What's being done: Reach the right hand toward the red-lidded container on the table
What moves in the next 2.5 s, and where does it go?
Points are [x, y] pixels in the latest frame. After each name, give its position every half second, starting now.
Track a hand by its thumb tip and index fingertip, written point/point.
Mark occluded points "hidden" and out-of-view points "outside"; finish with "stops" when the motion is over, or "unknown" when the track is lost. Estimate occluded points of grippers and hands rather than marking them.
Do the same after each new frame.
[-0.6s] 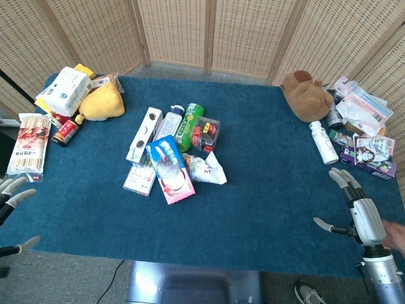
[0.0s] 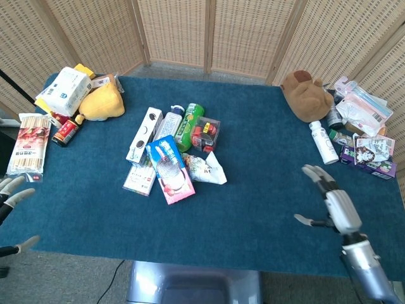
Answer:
left robot hand: [39, 237]/[34, 190] [32, 232]/[26, 185] [30, 227]/[22, 181] [29, 224]/[21, 178] stops
right robot hand: [294, 215]/[302, 168] [246, 179]/[246, 135] [221, 157]/[222, 115] [208, 149]/[210, 109] [206, 144]/[208, 108] [207, 139]/[209, 112]

